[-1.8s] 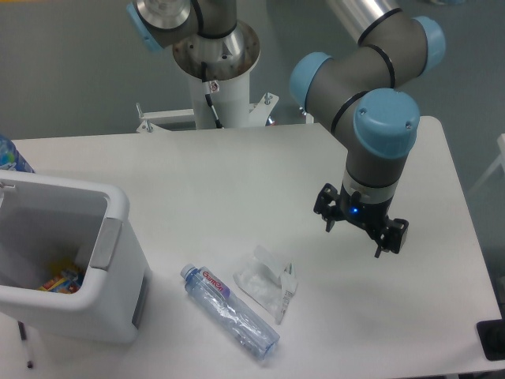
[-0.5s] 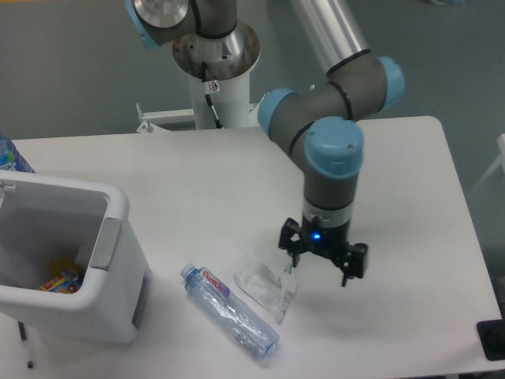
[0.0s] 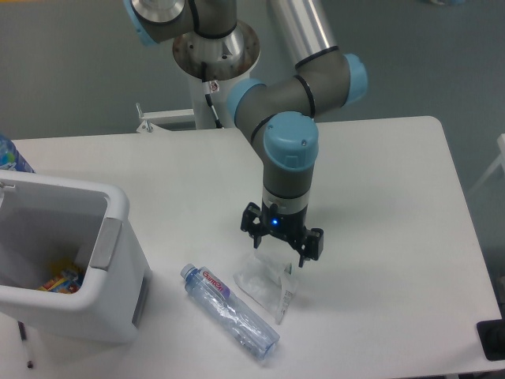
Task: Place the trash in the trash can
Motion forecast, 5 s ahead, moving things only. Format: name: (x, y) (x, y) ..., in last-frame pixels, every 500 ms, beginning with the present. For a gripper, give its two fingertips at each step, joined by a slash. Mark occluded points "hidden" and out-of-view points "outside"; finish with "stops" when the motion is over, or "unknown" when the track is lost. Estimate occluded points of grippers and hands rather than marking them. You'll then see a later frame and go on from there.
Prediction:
white plastic wrapper: (267, 283) (267, 283) (267, 284) (264, 287) (260, 289) (255, 290) (247, 290) (214, 273) (135, 244) (68, 234) (52, 261)
gripper: (298, 259)/(257, 242) (277, 249)/(239, 231) (271, 258)/(239, 247) (259, 258)/(255, 257) (262, 258)/(260, 257) (275, 253)/(272, 253) (268, 257)/(265, 256) (243, 234)/(239, 233) (165, 195)/(161, 193) (87, 169)/(79, 165) (104, 176)/(41, 147)

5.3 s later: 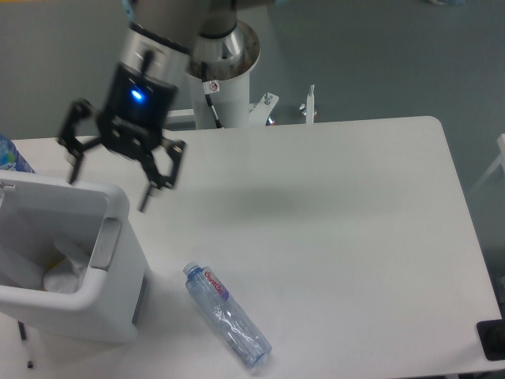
clear plastic water bottle: (228, 317) (228, 317) (228, 317) (228, 317) (228, 317) (228, 317) (228, 317) (228, 317) (237, 306) (235, 304) (230, 303)
gripper: (133, 207)/(70, 181) (223, 269)/(162, 263) (256, 302)/(204, 310) (280, 326)/(232, 342) (289, 336)/(243, 357) (279, 336)/(235, 355) (275, 334)/(232, 353) (271, 335)/(232, 354) (267, 339)/(236, 354) (260, 340)/(233, 353) (254, 339)/(228, 352)

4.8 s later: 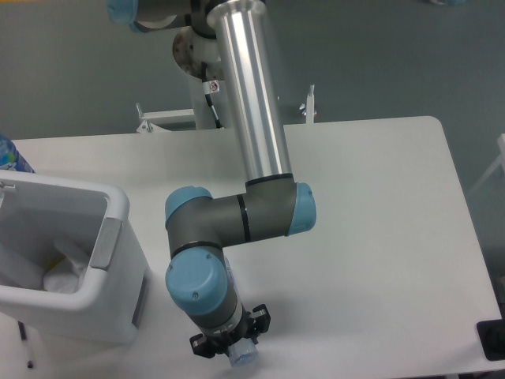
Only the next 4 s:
clear plastic water bottle: (231, 305) (226, 301) (213, 296) (180, 277) (120, 260) (57, 260) (38, 266) (79, 286) (79, 286)
gripper: (255, 340)/(229, 352) (257, 334)/(229, 347) (246, 328)/(210, 340) (207, 303)/(161, 305) (145, 290)/(90, 281) (44, 300)/outside (24, 304)/outside (44, 299)/outside (223, 305)/(155, 298)

